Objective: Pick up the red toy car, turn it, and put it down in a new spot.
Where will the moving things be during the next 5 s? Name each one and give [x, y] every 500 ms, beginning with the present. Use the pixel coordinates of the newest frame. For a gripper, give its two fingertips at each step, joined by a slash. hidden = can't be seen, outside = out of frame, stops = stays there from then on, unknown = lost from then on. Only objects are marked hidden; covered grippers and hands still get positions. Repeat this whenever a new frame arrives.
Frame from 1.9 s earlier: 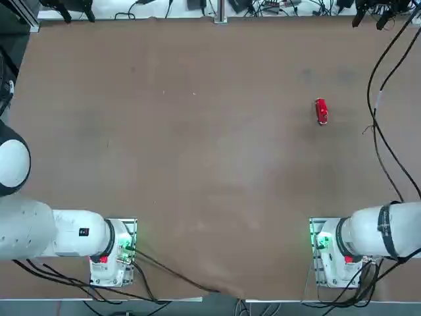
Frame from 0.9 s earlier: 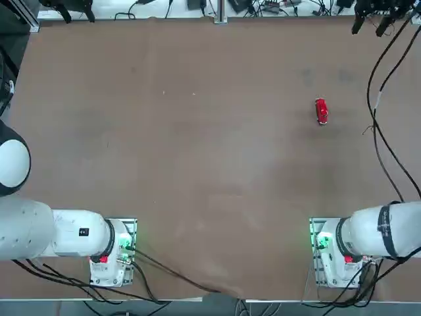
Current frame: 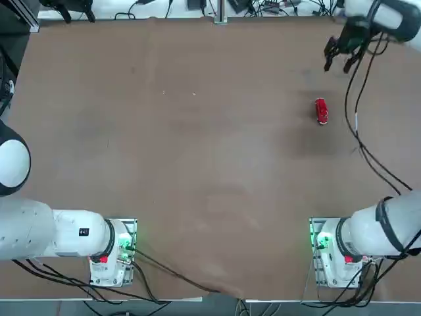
red toy car: [322, 111] [322, 111] [322, 111] [322, 111] [322, 111] [322, 108] [329, 94] [342, 68] [356, 46] [373, 46] [385, 53]
right gripper: [326, 70]/[346, 72] [319, 88]/[336, 89] [316, 97]/[333, 99] [315, 105]/[331, 106] [314, 109]/[329, 110] [316, 108]/[329, 109] [322, 94]/[335, 95] [335, 67]/[348, 71] [350, 44]/[361, 52] [369, 41]/[377, 53] [382, 47]/[388, 61]

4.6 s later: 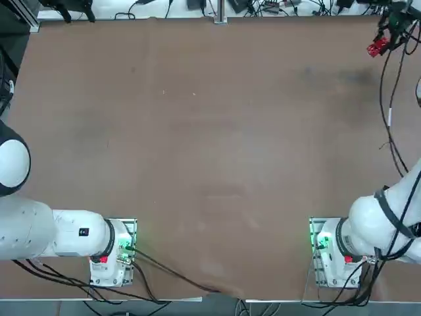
red toy car: [378, 47] [387, 55] [391, 65] [391, 70] [390, 70] stops
right gripper: [374, 41]/[382, 54] [385, 49]/[390, 63] [389, 59]/[393, 72] [389, 64]/[394, 77] [388, 65]/[393, 78] [388, 65]/[392, 78] [387, 64]/[391, 79] [387, 61]/[391, 80] [395, 52]/[401, 70] [402, 41]/[416, 59] [387, 32]/[405, 40]

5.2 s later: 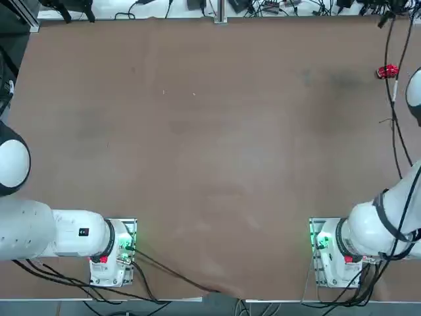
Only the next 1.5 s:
right gripper: [380, 27]/[400, 31] [369, 29]/[391, 31] [359, 32]/[382, 31] [349, 34]/[373, 31]

